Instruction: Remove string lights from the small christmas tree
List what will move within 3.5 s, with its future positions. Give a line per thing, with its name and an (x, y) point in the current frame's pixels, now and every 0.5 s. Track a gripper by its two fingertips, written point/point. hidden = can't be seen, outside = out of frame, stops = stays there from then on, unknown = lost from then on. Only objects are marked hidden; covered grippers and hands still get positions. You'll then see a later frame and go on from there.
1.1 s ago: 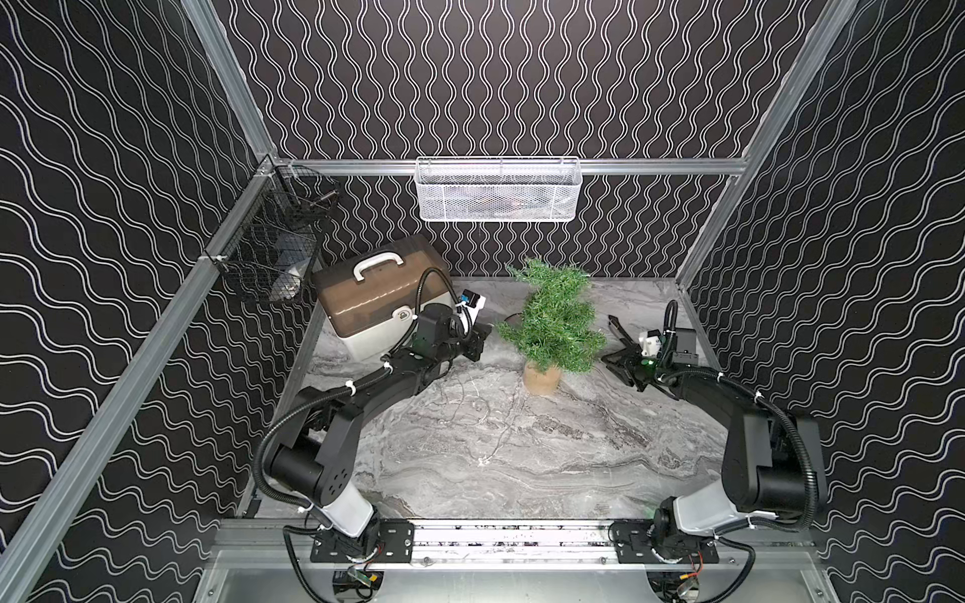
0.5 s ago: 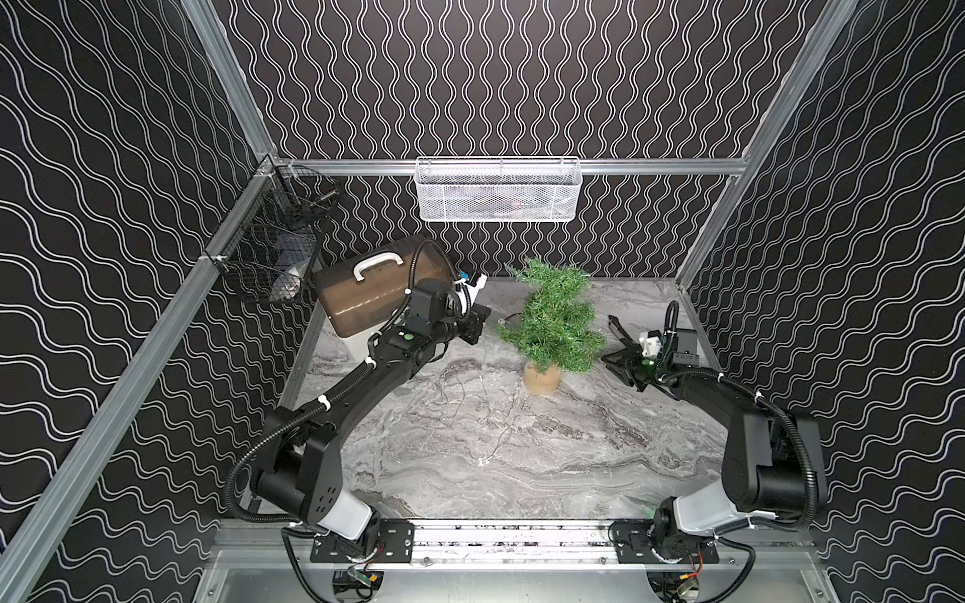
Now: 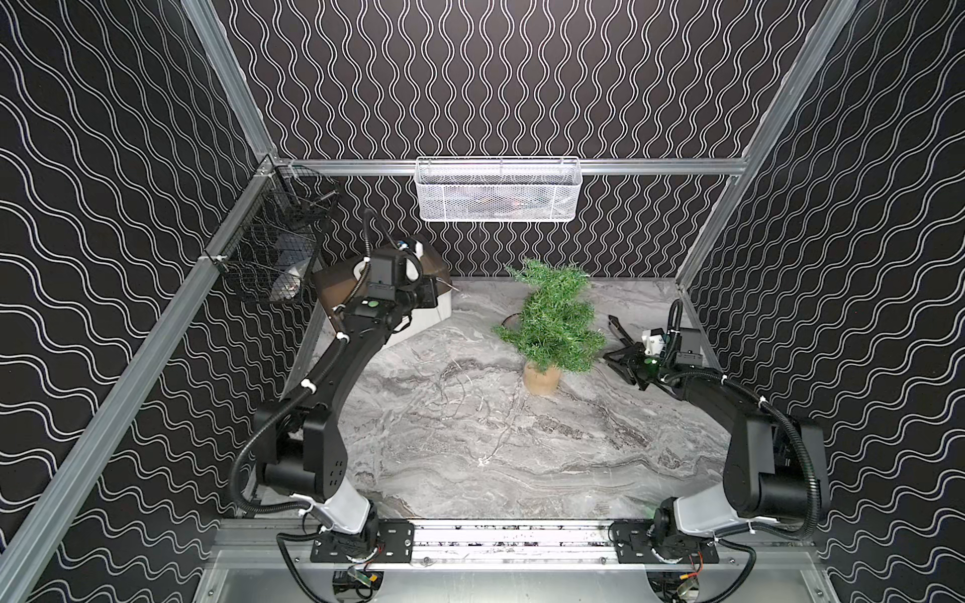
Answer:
thin wire string lights: (510, 326) (470, 354) (444, 372) (431, 376) (436, 381) stops
robot's left gripper: (435, 284)/(435, 284) (397, 281)/(398, 281) (383, 287)/(384, 286) (400, 336)/(412, 332) (382, 349)/(421, 348) (383, 373)/(419, 377) (381, 364)/(417, 365) (381, 363)/(417, 364)
robot's right gripper: (605, 356)/(609, 363) (605, 356)/(608, 363) (604, 355)/(608, 362) (607, 353)/(610, 360) (634, 348)/(648, 362) (657, 366)/(682, 380) (624, 368)/(659, 379) (623, 359)/(659, 369)

